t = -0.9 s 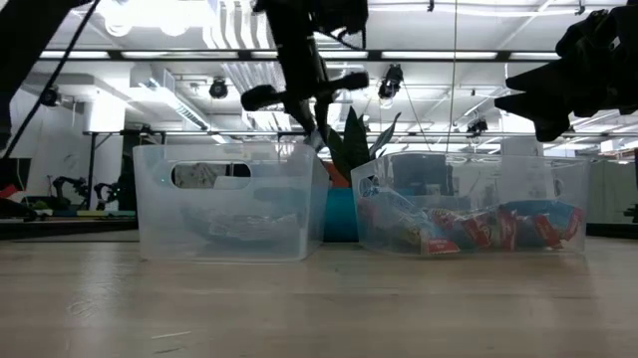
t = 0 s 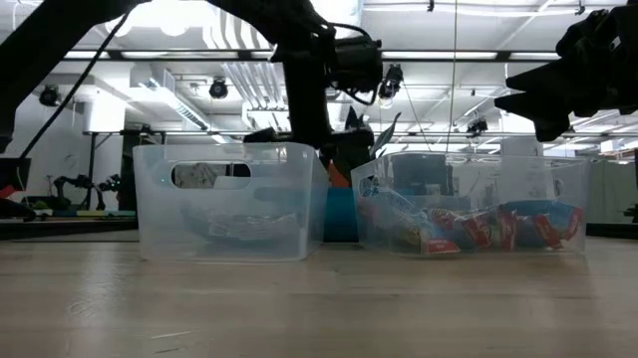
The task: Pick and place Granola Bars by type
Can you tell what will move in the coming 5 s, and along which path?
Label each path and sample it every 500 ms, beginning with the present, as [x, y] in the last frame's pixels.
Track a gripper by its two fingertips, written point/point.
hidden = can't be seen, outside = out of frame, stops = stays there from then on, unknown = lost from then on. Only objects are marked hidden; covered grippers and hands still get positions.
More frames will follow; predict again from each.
silver-wrapped granola bar: [298, 208] [290, 220] [285, 223] stops
robot's left gripper: [319, 187]/[320, 187] [313, 207]/[315, 206] [314, 205]/[317, 205] [313, 188]/[321, 187] [309, 170]/[335, 167] [356, 122]/[377, 109] [320, 77]/[329, 55] [241, 67]/[232, 42] [186, 91]/[176, 68] [137, 84]/[109, 55] [104, 77]/[61, 44]

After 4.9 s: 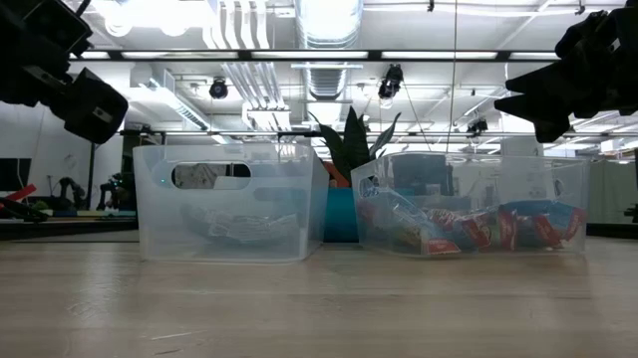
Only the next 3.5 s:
robot's left gripper: [106, 79]/[64, 45] [107, 78]/[66, 47] [125, 65]/[92, 39] [144, 77]/[125, 53] [155, 90]/[145, 69] stops

